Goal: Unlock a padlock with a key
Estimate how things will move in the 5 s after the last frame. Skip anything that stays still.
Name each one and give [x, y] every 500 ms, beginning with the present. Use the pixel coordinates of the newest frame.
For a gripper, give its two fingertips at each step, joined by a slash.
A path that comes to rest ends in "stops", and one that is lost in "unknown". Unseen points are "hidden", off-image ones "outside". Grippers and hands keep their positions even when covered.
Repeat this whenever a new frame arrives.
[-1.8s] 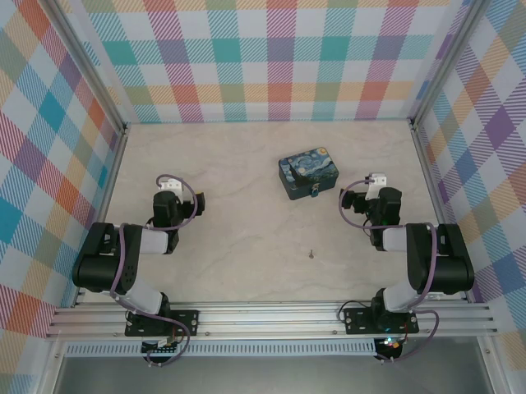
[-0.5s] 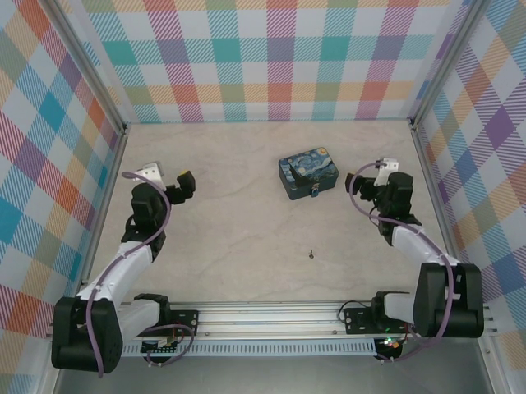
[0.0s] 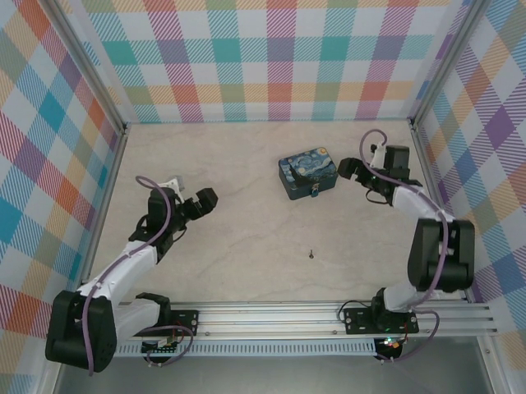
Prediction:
blue Starry Night tin box: [308, 173] [308, 173] [303, 176] [287, 194] [281, 199] stops
small blue padlock: [315, 194] [315, 194] [309, 196] [285, 216] [276, 220] stops
robot's left gripper: [187, 200]/[210, 191] [197, 206]/[219, 197] [196, 206]/[218, 197] [196, 206]/[218, 197] [199, 204]/[221, 196] [208, 202]/[230, 195] stops
robot's right gripper: [343, 165]/[367, 172] [326, 157]/[342, 163] [322, 168]/[330, 171] [304, 194]/[316, 199] [299, 200]/[314, 203] [311, 235]/[327, 238] [303, 247]/[317, 247] [301, 247]/[313, 247] stops

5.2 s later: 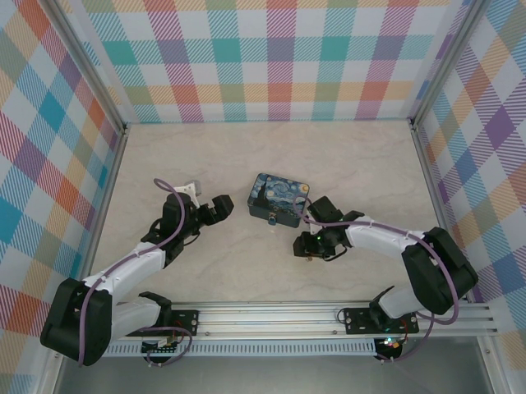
small metal key: [310, 257] [311, 260] [311, 260] [311, 260] hidden hidden hidden hidden hidden hidden [283, 199]
robot's left gripper: [205, 203]/[228, 197] [204, 204]/[226, 198] [203, 203]/[225, 197] [202, 204]/[225, 198] [202, 204]/[225, 198] [209, 204]/[228, 196] [245, 191]/[255, 188] [266, 194]/[273, 193] [271, 199]/[275, 198] [274, 198]/[274, 198] [279, 183]/[280, 183]
robot's right gripper: [298, 251]/[309, 250] [302, 256]/[314, 255] [307, 258]/[319, 258] [311, 259]/[318, 259] [307, 255]/[308, 255] [296, 234]/[296, 234] [284, 208]/[285, 208] [281, 207]/[281, 207] [281, 206]/[281, 206] [278, 205]/[284, 203] [284, 198]/[291, 193]

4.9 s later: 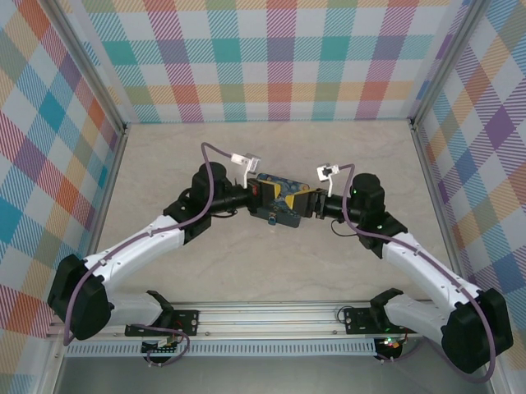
blue Starry Night tin box: [279, 199] [279, 199] [279, 199] [279, 199] [279, 199] [279, 199] [279, 199] [279, 199] [283, 195] [285, 194] [287, 192]
robot's left gripper: [277, 184]/[277, 184] [282, 185]/[282, 185] [283, 186]/[283, 186] [279, 182]/[282, 184] [248, 200]/[262, 202] [251, 215]/[268, 219] [257, 215]/[274, 223] [262, 212]/[278, 220] [272, 210]/[282, 215] [275, 207]/[283, 210] [279, 206]/[285, 207]
robot's right gripper: [287, 195]/[296, 191] [281, 199]/[285, 195] [283, 192]/[284, 191] [285, 192]/[285, 192] [288, 204]/[288, 204] [285, 195]/[285, 195] [288, 192]/[288, 192] stops

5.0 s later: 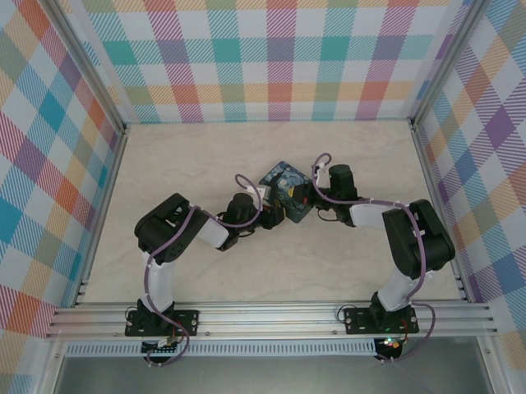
robot's right gripper: [291, 190]/[291, 190] [298, 193]/[299, 193] [312, 221]/[312, 221] [308, 233]/[308, 233] [302, 221]/[303, 221] [302, 218]/[302, 218] [301, 217]/[301, 217] [300, 216]/[300, 216] [299, 212]/[299, 212] stops

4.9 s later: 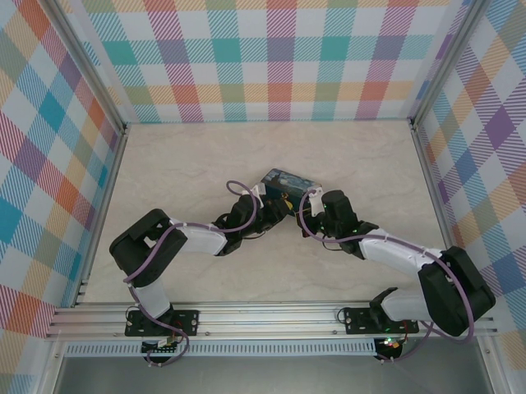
small metal key: hidden hidden [295, 210] [294, 209] [293, 208] [293, 211] [294, 218] [294, 222] [294, 224] stops
small blue padlock: [288, 200] [288, 200] [288, 200] [287, 200] [287, 200] [288, 204] [289, 212] [290, 217] [291, 219] stops
robot's left gripper: [286, 205]/[289, 203] [286, 204]/[289, 203] [287, 205]/[289, 203] [286, 205]/[289, 203] [287, 204]/[289, 202] [286, 205]/[289, 203] [288, 216]/[295, 209] [274, 218]/[284, 207] [278, 225]/[285, 215] [288, 223]/[292, 215] [289, 219]/[290, 219]
robot's right gripper: [298, 211]/[299, 211] [300, 209]/[300, 209] [299, 209]/[300, 209] [299, 209]/[299, 208] [297, 206]/[297, 206] [296, 207]/[296, 207] [297, 218]/[298, 219] [297, 224]/[298, 224] stops

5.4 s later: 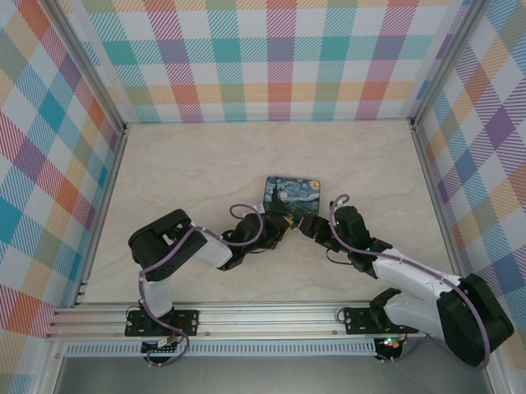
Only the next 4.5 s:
small blue padlock: [292, 222] [290, 219] [288, 216] [287, 215] [287, 213] stops
robot's left gripper: [289, 220]/[289, 220] [285, 217]/[285, 216] [283, 215]/[283, 214] stops
robot's right gripper: [303, 219]/[314, 224] [309, 209]/[336, 204] [302, 220]/[323, 196] [302, 237]/[311, 209] [297, 231]/[302, 214] [295, 225]/[298, 216] [295, 220]/[296, 217] [295, 217]/[296, 217] [294, 217]/[295, 217] [290, 220]/[295, 212]

